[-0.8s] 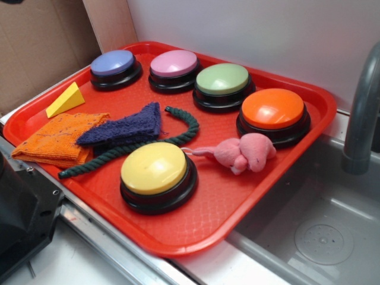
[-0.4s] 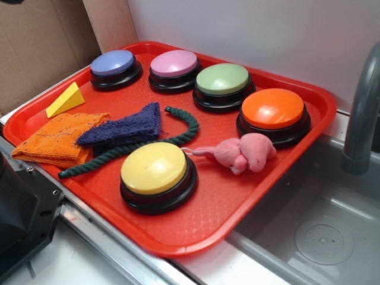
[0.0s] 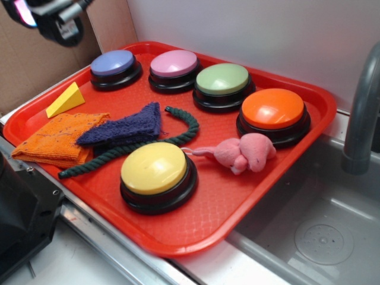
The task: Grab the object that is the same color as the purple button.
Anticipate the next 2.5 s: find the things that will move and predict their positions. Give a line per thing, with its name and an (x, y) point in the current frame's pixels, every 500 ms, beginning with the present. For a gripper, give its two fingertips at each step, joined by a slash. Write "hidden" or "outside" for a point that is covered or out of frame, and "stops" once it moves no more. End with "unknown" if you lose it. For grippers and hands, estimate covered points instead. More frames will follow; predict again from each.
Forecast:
robot's right gripper: (40, 25)/(71, 36) (81, 71)/(107, 85) (101, 101)/(124, 117) (114, 122)/(135, 139) (121, 131)/(140, 145) (125, 134)/(137, 143)

